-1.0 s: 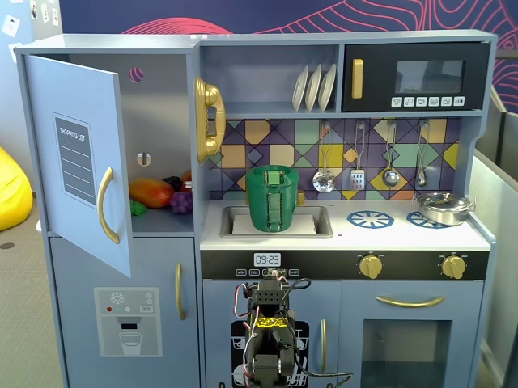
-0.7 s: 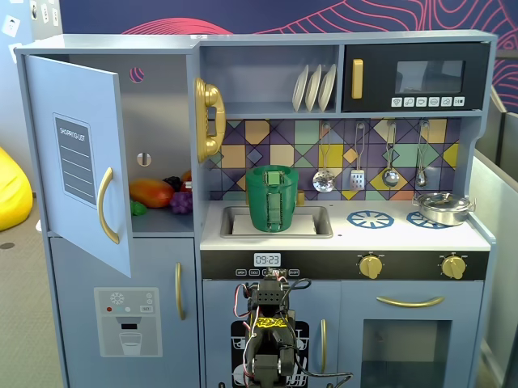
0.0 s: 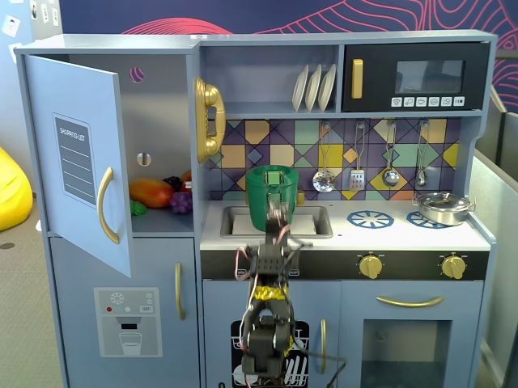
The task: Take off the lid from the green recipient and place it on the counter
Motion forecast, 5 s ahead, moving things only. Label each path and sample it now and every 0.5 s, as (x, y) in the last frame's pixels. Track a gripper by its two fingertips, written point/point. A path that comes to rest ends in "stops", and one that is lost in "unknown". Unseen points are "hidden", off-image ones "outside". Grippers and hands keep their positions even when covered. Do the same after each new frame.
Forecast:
green round lid: (272, 176) (272, 176) (272, 176) (272, 176) (271, 172) (275, 166) (309, 184) (343, 201) (370, 220) (367, 223) (367, 223)
black robot gripper: (277, 238)/(277, 248) (274, 181)/(274, 198) (276, 171)/(276, 192) (277, 168)/(277, 184) (274, 168)/(274, 177) (276, 162)/(276, 171) (306, 181)/(306, 190) (337, 199)/(336, 208) (362, 217)/(361, 226) (363, 215)/(361, 230) (318, 205)/(318, 221)

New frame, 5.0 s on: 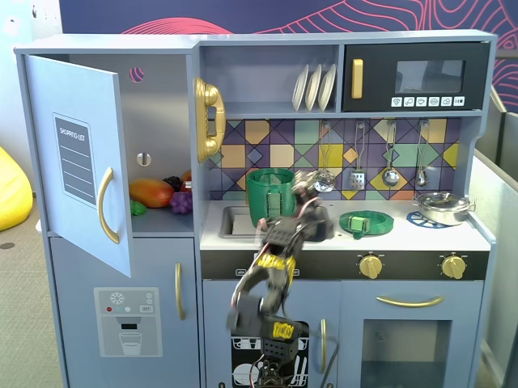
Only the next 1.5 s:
black robot gripper: (318, 205)/(318, 221) (279, 265)/(279, 276) (274, 297)/(274, 307) (274, 299)/(274, 309)

